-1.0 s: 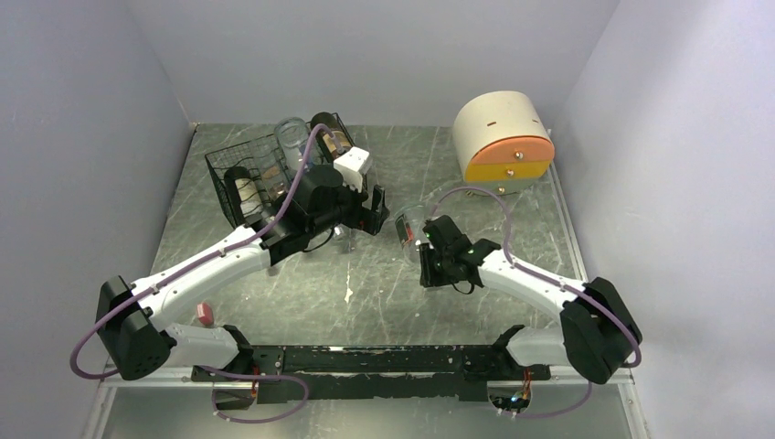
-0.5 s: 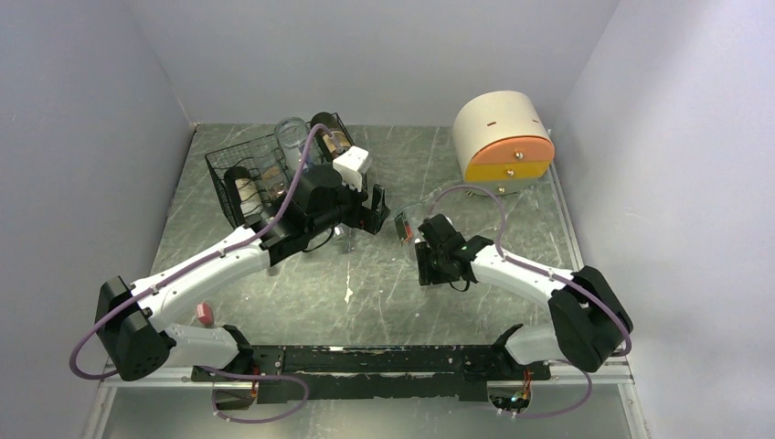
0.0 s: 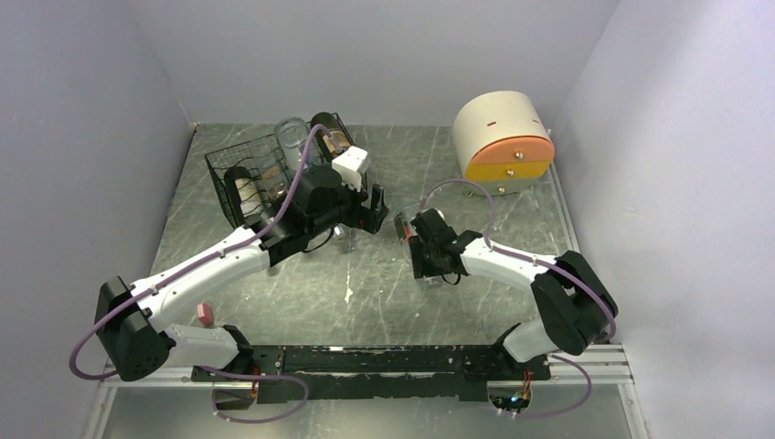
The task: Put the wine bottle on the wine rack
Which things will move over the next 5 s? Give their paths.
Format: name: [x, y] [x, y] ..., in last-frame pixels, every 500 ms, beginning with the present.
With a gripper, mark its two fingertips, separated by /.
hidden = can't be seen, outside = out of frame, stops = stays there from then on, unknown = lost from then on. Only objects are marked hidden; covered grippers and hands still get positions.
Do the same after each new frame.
clear glass wine bottle: [414, 234] [412, 228] [418, 226] [417, 204] [330, 189] [255, 169] [233, 169] stops
robot's left gripper: [354, 195]/[387, 210] [350, 195]/[383, 210] [343, 189]/[377, 203] [317, 166]/[355, 180] [248, 145]/[292, 158] [216, 146]/[263, 157] [204, 147]/[251, 157] [206, 147]/[253, 156] [210, 145]/[257, 155] [211, 146]/[259, 155] [214, 154]/[262, 165]
robot's right gripper: [416, 272]/[431, 270] [417, 269]/[427, 267] [424, 265]/[435, 263] [421, 247]/[432, 244] [344, 230]/[355, 225] [266, 211]/[276, 208] [233, 211]/[244, 208] [238, 217]/[249, 213] [227, 199]/[246, 195] [225, 190]/[251, 186] [250, 192]/[285, 184]

